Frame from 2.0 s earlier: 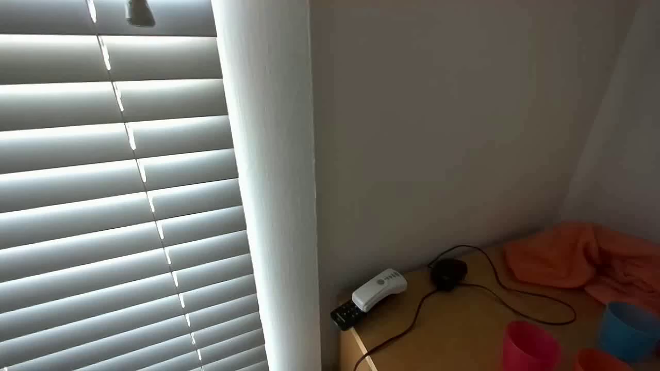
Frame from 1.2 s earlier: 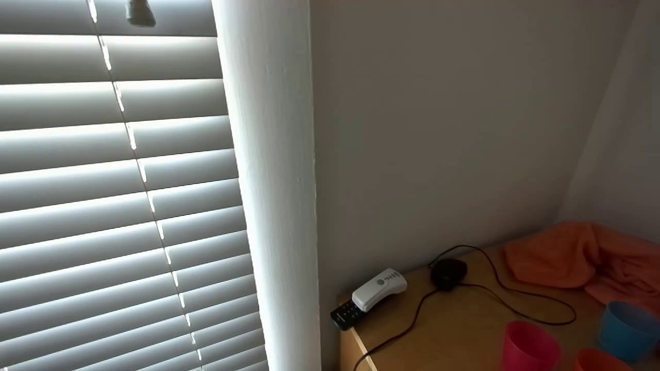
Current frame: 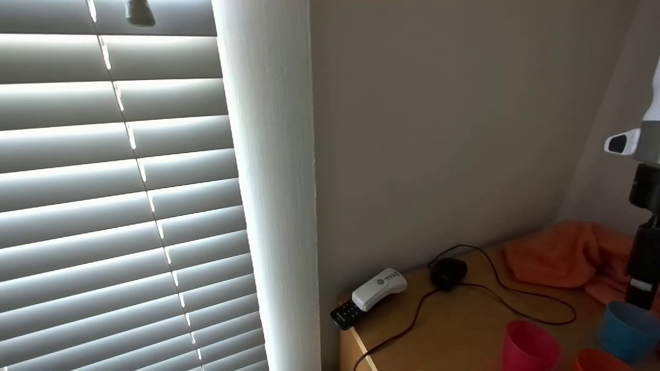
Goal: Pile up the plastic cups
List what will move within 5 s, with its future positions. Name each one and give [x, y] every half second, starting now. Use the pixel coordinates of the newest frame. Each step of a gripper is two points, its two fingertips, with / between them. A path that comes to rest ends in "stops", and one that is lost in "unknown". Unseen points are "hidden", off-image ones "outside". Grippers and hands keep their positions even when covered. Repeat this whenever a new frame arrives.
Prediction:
pink plastic cup: [529, 353] [529, 353] [529, 353] [529, 353] [529, 353] [529, 352] [526, 344] [529, 323] [602, 311] [632, 320] [646, 336]
black robot gripper: [635, 309]/[650, 293] [595, 328]/[612, 308] [561, 340]/[580, 319] [547, 342]/[565, 323] [540, 341]/[555, 329] [538, 340]/[543, 335] [536, 334]/[540, 330] [539, 313]/[543, 309] [608, 295]/[610, 290] [638, 304]/[639, 298] [654, 322]/[654, 315]

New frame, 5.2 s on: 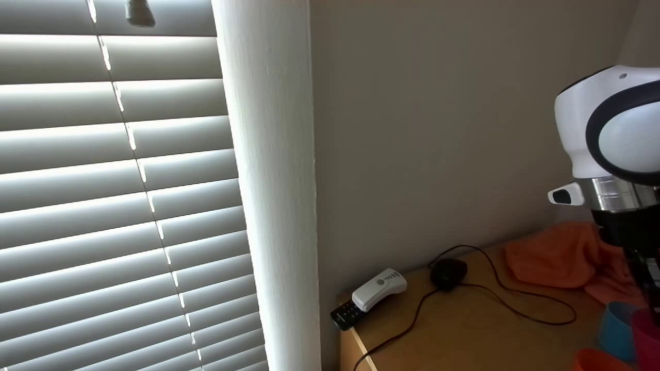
pink plastic cup: [652, 342] [636, 346] [621, 349] [610, 355] [604, 364] [613, 364] [613, 364] [615, 363] [623, 352] [636, 294] [641, 291]
orange plastic cup: [601, 366] [601, 366] [601, 366] [601, 366] [601, 366] [606, 367] [606, 367] [609, 367] [618, 359] [631, 304] [637, 302]
black robot gripper: [659, 329]/[659, 323] [638, 330]/[639, 324] [617, 332]/[618, 326] [605, 340]/[606, 328] [602, 348]/[597, 325] [614, 359]/[602, 328] [624, 370]/[612, 348] [625, 370]/[620, 362] [623, 356]/[624, 349] [643, 285]/[645, 279] [650, 281]/[651, 275]

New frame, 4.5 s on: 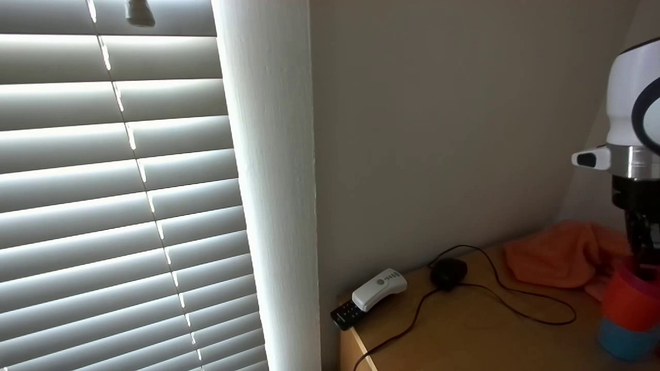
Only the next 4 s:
pink plastic cup: [636, 291] [641, 291] [646, 292] [647, 292] [646, 300] [636, 320] [616, 326] [599, 326] [599, 325]
orange plastic cup: [632, 301] [637, 302] [642, 302] [643, 302] [643, 309] [633, 328] [614, 332] [596, 333] [596, 332]
blue plastic cup: [628, 332] [628, 332] [628, 332] [628, 332] [630, 333] [627, 340] [609, 341] [592, 339] [592, 339]
black robot gripper: [645, 280]/[647, 274] [650, 281]/[651, 275] [656, 282]/[656, 276] [659, 282]/[659, 277] [659, 290]/[659, 285] [646, 313]/[649, 308] [619, 317]/[624, 311] [594, 315]/[603, 305] [589, 308]/[605, 291]

